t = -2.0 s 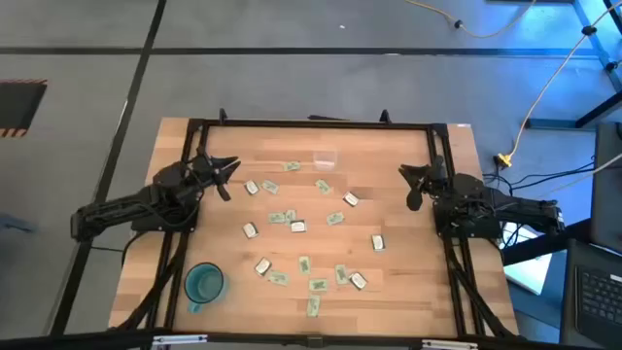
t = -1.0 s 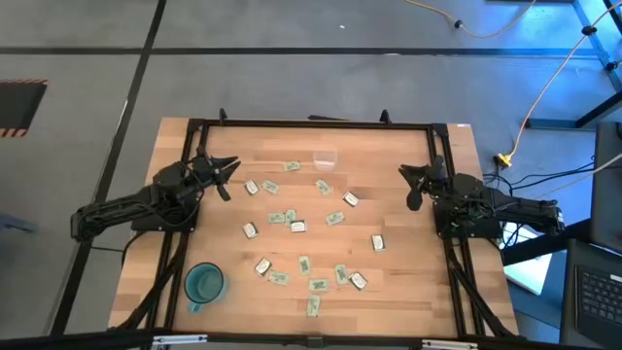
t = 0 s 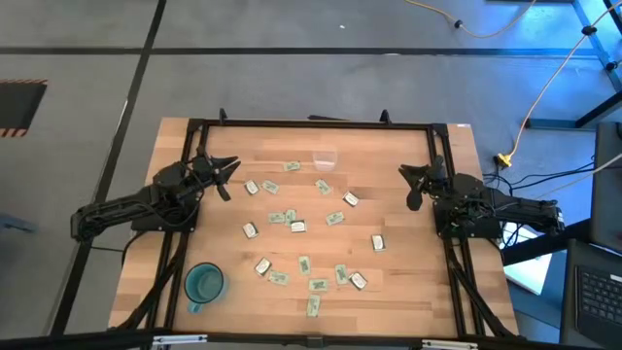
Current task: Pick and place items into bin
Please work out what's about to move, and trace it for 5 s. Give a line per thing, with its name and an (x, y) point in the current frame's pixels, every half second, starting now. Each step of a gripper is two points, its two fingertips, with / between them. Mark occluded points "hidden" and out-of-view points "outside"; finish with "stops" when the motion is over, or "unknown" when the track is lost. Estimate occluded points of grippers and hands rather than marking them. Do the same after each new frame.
robot's right gripper: (399, 169)/(401, 166) (399, 169)/(401, 166) (399, 169)/(401, 166) (397, 173)/(399, 170) (396, 173)/(398, 171) (394, 174)/(398, 166) (370, 182)/(375, 175) (352, 198)/(358, 191) (354, 202)/(360, 196) (356, 202)/(358, 200) (359, 199)/(359, 199)

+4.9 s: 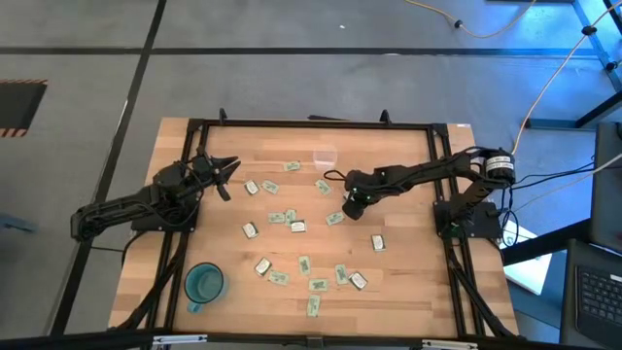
small white and black box: (350, 197) (351, 186) (332, 146) (327, 156) (326, 160) stops
robot's right gripper: (358, 200)/(358, 200) (355, 187)/(356, 187) (337, 149)/(337, 149) (333, 159)/(333, 159) (331, 159)/(332, 157) (331, 165)/(332, 160) (335, 209)/(335, 203) (338, 219)/(338, 214) stops

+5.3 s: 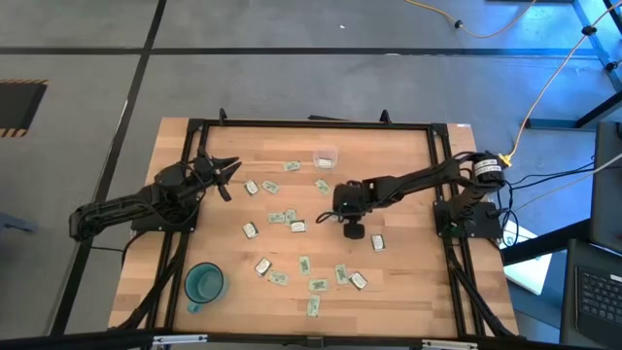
miniature green banknote: (337, 217) (331, 188) (325, 155) (324, 158) (325, 161) hidden (325, 161) stops
miniature green banknote: (323, 187) (323, 187) (323, 187) (323, 187) (323, 187) (323, 187) (323, 187) (323, 186) (322, 180) (322, 166) (322, 159)
robot's right gripper: (342, 215)/(342, 215) (322, 173)/(322, 173) (328, 153)/(328, 153) (329, 157)/(330, 157) (330, 159)/(331, 156) (324, 186)/(324, 181) (327, 191)/(328, 187) (329, 190)/(330, 186) (332, 191)/(332, 190) (328, 172)/(328, 172) (328, 153)/(328, 153)

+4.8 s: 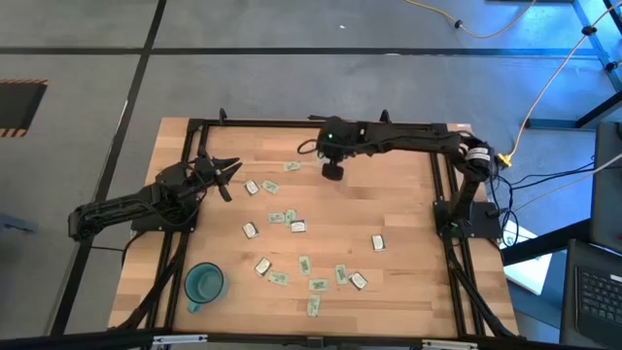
robot's left gripper: (240, 159)/(242, 163) (240, 160)/(242, 163) (240, 160)/(243, 163) (243, 163)/(246, 168) (262, 156)/(265, 163) (290, 162)/(292, 169) (285, 164)/(287, 170) (285, 162)/(287, 169) (285, 168)/(286, 171) (285, 169)/(285, 169) (286, 171)/(286, 177)
robot's right gripper: (325, 153)/(325, 153) (330, 156)/(330, 156) (330, 157)/(330, 155) (338, 158)/(339, 153) (362, 165)/(363, 160) (369, 176)/(370, 172) (371, 181)/(373, 177) stops

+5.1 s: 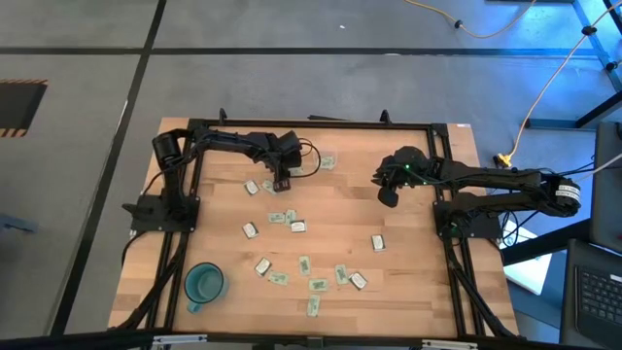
miniature green banknote: (294, 172) (294, 174) (296, 174) (302, 169) (308, 163) (313, 160) (317, 158) stops
robot's left gripper: (286, 174)/(286, 181) (286, 178)/(286, 181) (285, 178)/(286, 183) (286, 181)/(286, 181) (298, 170)/(298, 170) (322, 160)/(322, 160) (320, 157)/(320, 157) (312, 144)/(312, 149) (286, 165)/(286, 171) (272, 183)/(271, 189) (278, 188)/(277, 192)

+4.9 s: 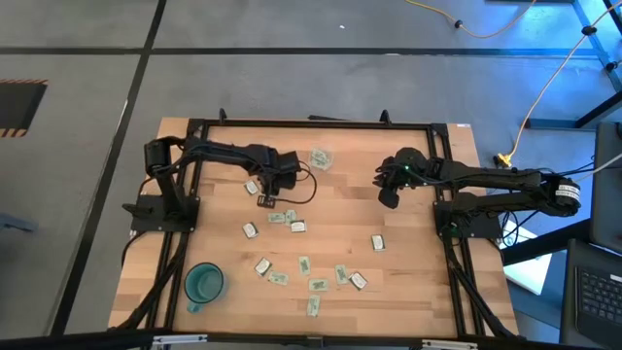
robot's left gripper: (277, 186)/(276, 191) (273, 190)/(272, 192) (274, 190)/(274, 190) (307, 171)/(307, 172) (327, 163)/(327, 163) (325, 157)/(325, 158) (313, 151)/(313, 157) (281, 159)/(282, 164) (257, 175)/(259, 179) (246, 181)/(248, 185) (246, 186)/(249, 190)

